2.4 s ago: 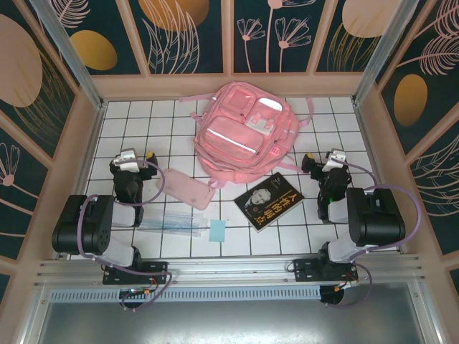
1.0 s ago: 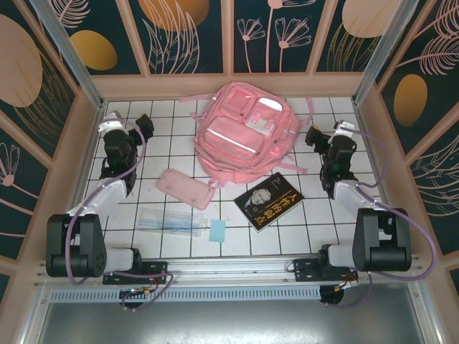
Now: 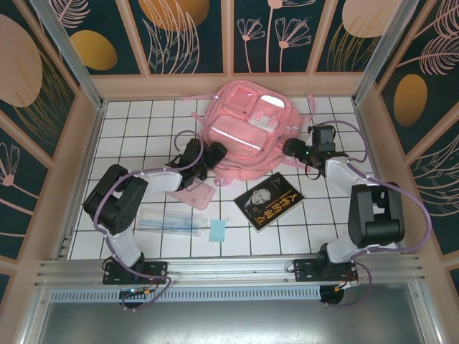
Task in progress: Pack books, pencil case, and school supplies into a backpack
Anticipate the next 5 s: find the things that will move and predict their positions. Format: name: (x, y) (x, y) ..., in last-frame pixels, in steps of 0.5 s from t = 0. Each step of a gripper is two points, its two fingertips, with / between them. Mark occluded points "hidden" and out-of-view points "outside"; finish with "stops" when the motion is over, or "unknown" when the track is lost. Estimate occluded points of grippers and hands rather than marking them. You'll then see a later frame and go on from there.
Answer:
pink backpack: (250, 130) (249, 127) (247, 124) (245, 122) (242, 120) (240, 119) (237, 118) (234, 117) (231, 117) (229, 119) (230, 123)
left gripper: (217, 144)/(225, 150) (213, 142)/(218, 147) (207, 139)/(211, 143) (204, 134)/(207, 139) (202, 127)/(205, 131) (201, 123)/(203, 127) (199, 119)/(202, 123) (196, 117)/(198, 122) (193, 118)/(195, 122) (191, 121)/(193, 126) (191, 129)/(193, 133)
right gripper: (288, 141)/(283, 150) (288, 147)/(286, 157) (287, 152)/(286, 162) (279, 149)/(279, 159) (274, 150)/(274, 158) (272, 148)/(272, 154) (270, 147)/(270, 153) (267, 148)/(267, 154) (265, 147)/(265, 153) (266, 147)/(266, 154) (265, 152)/(265, 160)

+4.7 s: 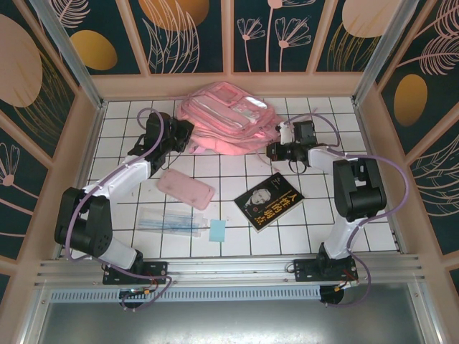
pink backpack: (229, 120) (233, 124) (239, 126) (244, 127) (244, 129) (243, 132) stops
left gripper: (190, 123)/(192, 128) (192, 132)/(195, 136) (199, 137)/(202, 141) (204, 139)/(207, 144) (203, 140)/(208, 146) (201, 140)/(208, 149) (216, 156)/(219, 168) (230, 157)/(232, 170) (230, 163)/(230, 172) (229, 168)/(229, 173) (226, 168)/(226, 172)
right gripper: (268, 148)/(268, 155) (260, 155)/(260, 164) (244, 159)/(244, 167) (224, 154)/(224, 163) (230, 151)/(230, 161) (252, 148)/(250, 160) (258, 150)/(255, 158) stops

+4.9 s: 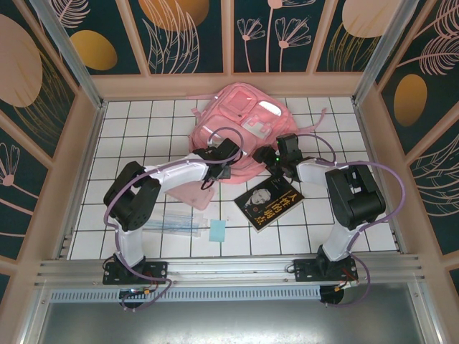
left gripper: (227, 168)/(227, 172) (220, 167)/(220, 171) (207, 163)/(207, 167) (213, 164)/(213, 168) (235, 161)/(235, 165) (242, 158)/(242, 162) (229, 157)/(229, 161) (213, 150)/(213, 154) (221, 146)/(221, 151) (235, 148)/(235, 152) (239, 151)/(239, 155)
right gripper: (257, 153)/(254, 158) (257, 153)/(255, 158) (266, 153)/(263, 158) (278, 141)/(275, 146) (279, 133)/(280, 142) (266, 158)/(276, 175) (264, 157)/(268, 169) (273, 150)/(276, 159) (282, 139)/(286, 147) (281, 133)/(289, 145) (271, 146)/(276, 158)

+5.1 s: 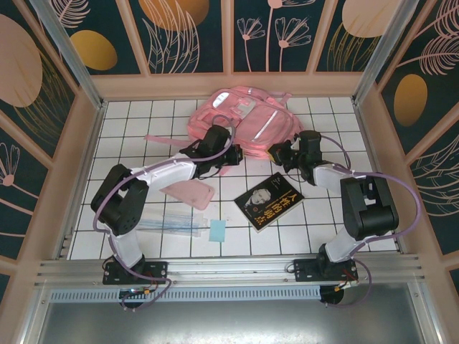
black book with yellow title: (269, 201) (269, 201) (269, 201) (269, 201) (267, 201) (266, 200) (266, 201) (266, 200) (264, 194) stops
left gripper: (240, 151)/(240, 156) (221, 145)/(221, 150) (237, 152)/(237, 163) (251, 175)/(248, 187) (253, 182)/(248, 194) (254, 184)/(249, 196) (254, 185)/(250, 196) (255, 185)/(252, 195) (257, 184)/(253, 193) (257, 184)/(253, 194) (252, 182)/(248, 194)
right gripper: (269, 149)/(274, 161) (265, 144)/(271, 158) (275, 156)/(289, 170) (281, 188)/(293, 208) (283, 195)/(292, 215) (283, 195)/(290, 214) (284, 195)/(290, 213) (284, 194)/(289, 210) (282, 188)/(284, 200) stops

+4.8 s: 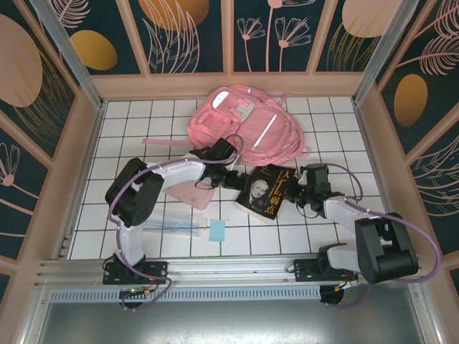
black book with yellow title: (266, 192) (267, 193) (267, 193) (270, 153) (256, 116) (249, 107) (249, 108) (274, 110) (327, 107) (328, 113) (329, 118)
left gripper: (249, 178)/(245, 191) (257, 188)/(252, 198) (251, 189)/(249, 196) (252, 160)/(250, 165) (245, 134)/(247, 139) (241, 127)/(244, 132) (244, 128)/(248, 132) (258, 132)/(261, 140) (282, 135)/(279, 147) (271, 130)/(269, 139) (260, 124)/(260, 131)
right gripper: (282, 186)/(285, 198) (283, 186)/(288, 200) (279, 170)/(291, 187) (289, 137)/(297, 153) (271, 130)/(279, 151) (260, 124)/(266, 145) (259, 122)/(264, 135) (282, 124)/(285, 130) (327, 127)/(330, 132) (328, 132)/(331, 137) (330, 136)/(332, 142)

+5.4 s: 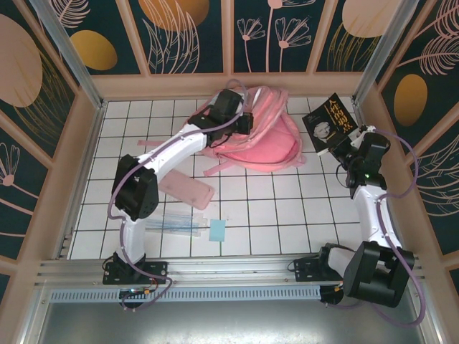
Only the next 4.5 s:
black book with yellow title: (330, 123) (285, 135) (268, 136) (253, 135) (255, 135) (259, 134) hidden hidden hidden hidden
left gripper: (252, 120)/(252, 125) (252, 116)/(252, 121) (252, 117)/(252, 122) (252, 118)/(252, 123) (252, 115)/(252, 120) (255, 115)/(255, 120) (255, 114)/(256, 119) (256, 113)/(256, 118) (258, 110)/(259, 117) (260, 102)/(264, 113)
right gripper: (331, 140)/(333, 145) (292, 145)/(294, 151) (276, 144)/(278, 149) (263, 141)/(264, 145) (268, 136)/(268, 148) (288, 130)/(296, 142) (279, 135)/(282, 143) (273, 137)/(274, 143) (286, 128)/(286, 137) (312, 118)/(309, 130)

